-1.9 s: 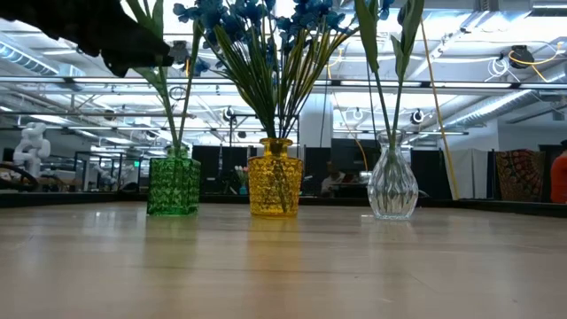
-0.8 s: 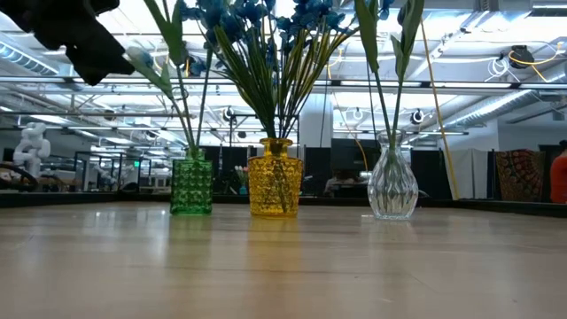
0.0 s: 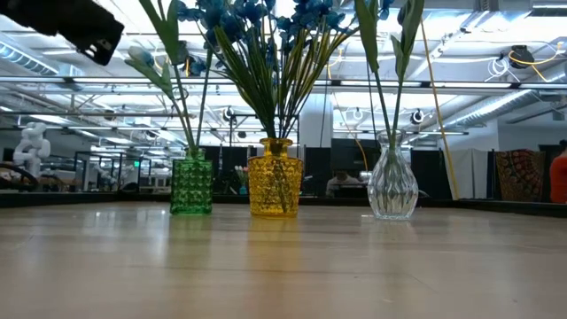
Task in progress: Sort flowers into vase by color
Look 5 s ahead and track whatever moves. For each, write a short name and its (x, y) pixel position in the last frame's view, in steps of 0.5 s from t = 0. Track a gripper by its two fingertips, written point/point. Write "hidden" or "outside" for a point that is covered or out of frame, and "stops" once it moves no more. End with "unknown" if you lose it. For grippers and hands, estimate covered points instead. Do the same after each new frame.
robot's left gripper: (123, 28)/(112, 18) (117, 18)/(116, 17) (121, 29)/(121, 29) (131, 49)/(130, 49) (134, 70)/(134, 70) (136, 81)/(136, 80) (135, 88)/(135, 88) (143, 93)/(143, 92) (141, 83)/(141, 83) (141, 74)/(141, 74) (141, 79)/(140, 79)
robot's right gripper: outside outside (501, 19)/(501, 19) (510, 25)/(510, 25) (504, 57)/(504, 57) (492, 67)/(492, 67) (491, 68)/(491, 68) (496, 74)/(496, 74) (499, 51)/(499, 51) (473, 59)/(473, 59) (459, 73)/(459, 73)

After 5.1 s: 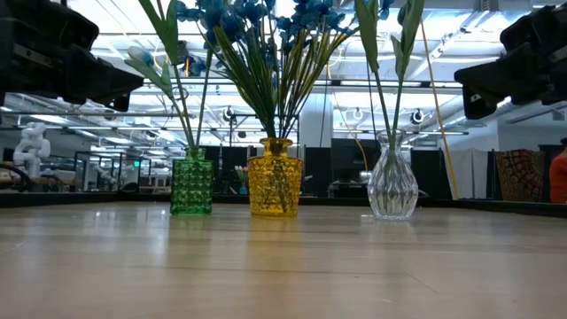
robot's left gripper: (140, 84)/(140, 84) (145, 88)/(145, 88) (145, 95)/(145, 95) (145, 84)/(145, 84) (144, 84)/(144, 84) (138, 79)/(138, 79) stops

